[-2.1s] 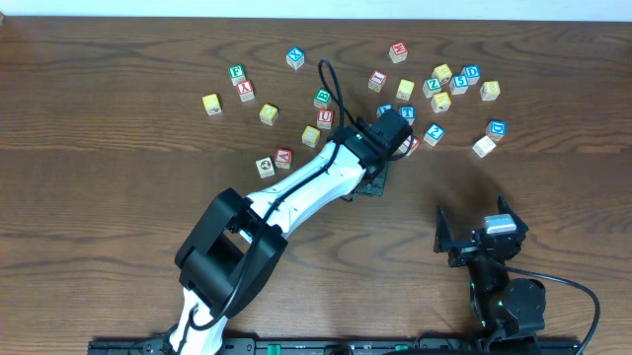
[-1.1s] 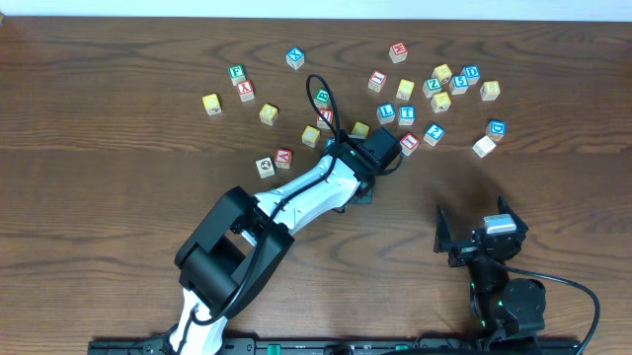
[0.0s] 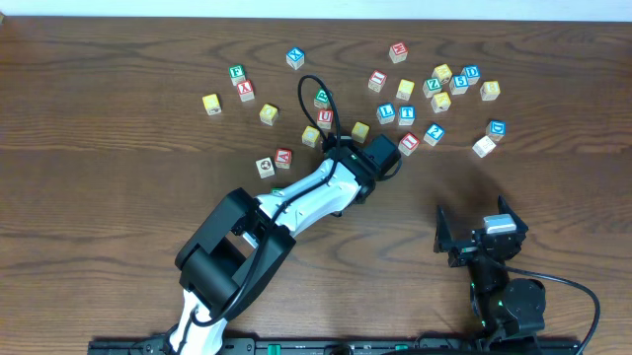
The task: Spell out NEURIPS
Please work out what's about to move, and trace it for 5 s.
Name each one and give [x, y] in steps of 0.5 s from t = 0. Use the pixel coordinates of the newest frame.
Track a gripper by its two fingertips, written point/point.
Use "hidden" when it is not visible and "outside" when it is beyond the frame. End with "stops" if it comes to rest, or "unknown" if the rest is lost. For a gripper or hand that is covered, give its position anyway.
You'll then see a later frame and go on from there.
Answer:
left gripper: [328, 197]/[344, 197] [327, 198]/[343, 198] [326, 198]/[342, 198] [326, 198]/[342, 198] [326, 199]/[342, 199] [325, 199]/[342, 199] [323, 199]/[345, 199] [321, 198]/[348, 199] [320, 198]/[351, 198] [321, 196]/[355, 197] [323, 194]/[358, 196]

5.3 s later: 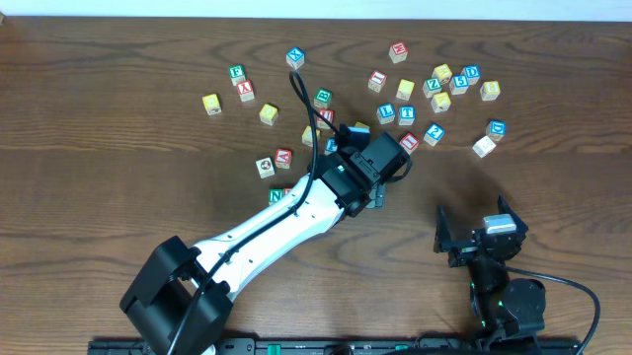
left gripper: [325, 193]/[360, 195] [325, 187]/[360, 190] [316, 172]/[352, 175] [301, 161]/[336, 165] [263, 154]/[299, 160] [212, 148]/[247, 156] [190, 146]/[224, 155] [180, 147]/[214, 155] [165, 149]/[201, 152] stops
right gripper: [439, 206]/[501, 196] [439, 206]/[501, 196] [439, 206]/[501, 196] [439, 206]/[501, 196] [439, 206]/[501, 196] [439, 206]/[501, 196] [439, 206]/[501, 196] [438, 205]/[500, 193] [434, 201]/[500, 183] [423, 174]/[487, 156] [403, 142]/[459, 125]

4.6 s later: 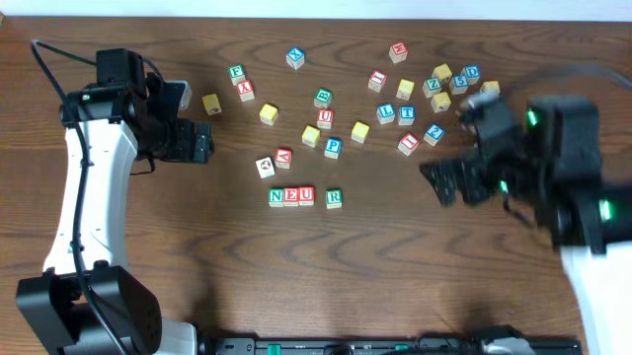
right gripper: [421, 168]/[484, 150] [399, 135]/[452, 119] [391, 129]/[434, 113] [394, 142]/[434, 126] [394, 143]/[434, 127] [394, 145]/[433, 130] [396, 149]/[433, 133] [396, 152]/[430, 137] [397, 151]/[425, 138] [400, 150]/[416, 140] [400, 150]/[415, 141]

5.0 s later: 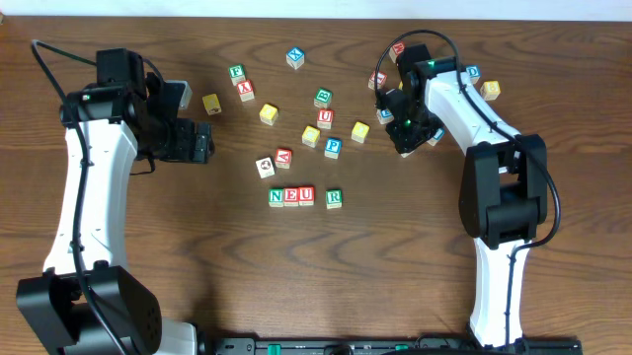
red I block: [407, 146] [400, 138] [391, 135] [372, 148] [353, 162] [359, 173] [365, 183] hidden hidden hidden hidden
right gripper: [400, 150]/[415, 141] [393, 142]/[408, 134] [384, 137]/[400, 131] [364, 149]/[381, 145] [345, 163]/[362, 160] [351, 174]/[368, 171] [357, 184]/[374, 181] [354, 203]/[370, 201] [354, 201]/[370, 200] [350, 202]/[367, 201] [347, 202]/[364, 202]

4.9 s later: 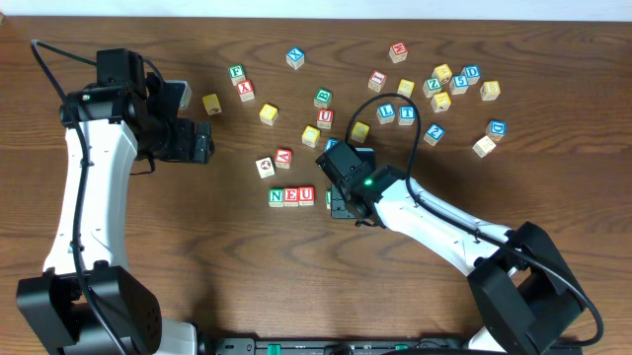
green R block: [334, 199] [333, 199] [331, 199] [328, 198] [326, 198] [323, 198] [322, 198] stops
right gripper: [348, 202]/[364, 202] [346, 201]/[362, 201] [343, 201]/[360, 201] [341, 199]/[358, 199] [341, 199]/[357, 199] [338, 201]/[354, 201] stops

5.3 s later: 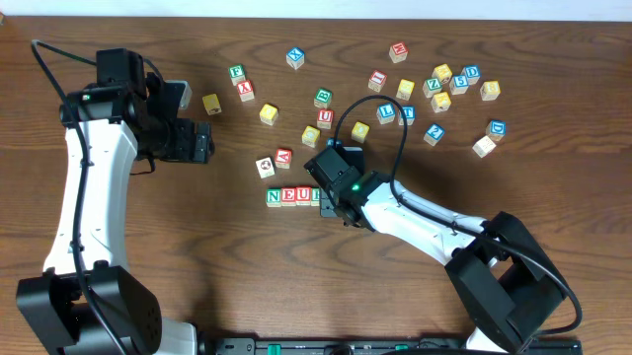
right gripper: [335, 196]/[352, 196] [334, 196]/[353, 196] [335, 194]/[363, 194] [361, 166]/[396, 168] [392, 133]/[434, 136] [409, 111]/[454, 117] [393, 110]/[436, 118] [348, 116]/[392, 124] [323, 128]/[365, 136] [319, 139]/[357, 148] [314, 144]/[352, 154]

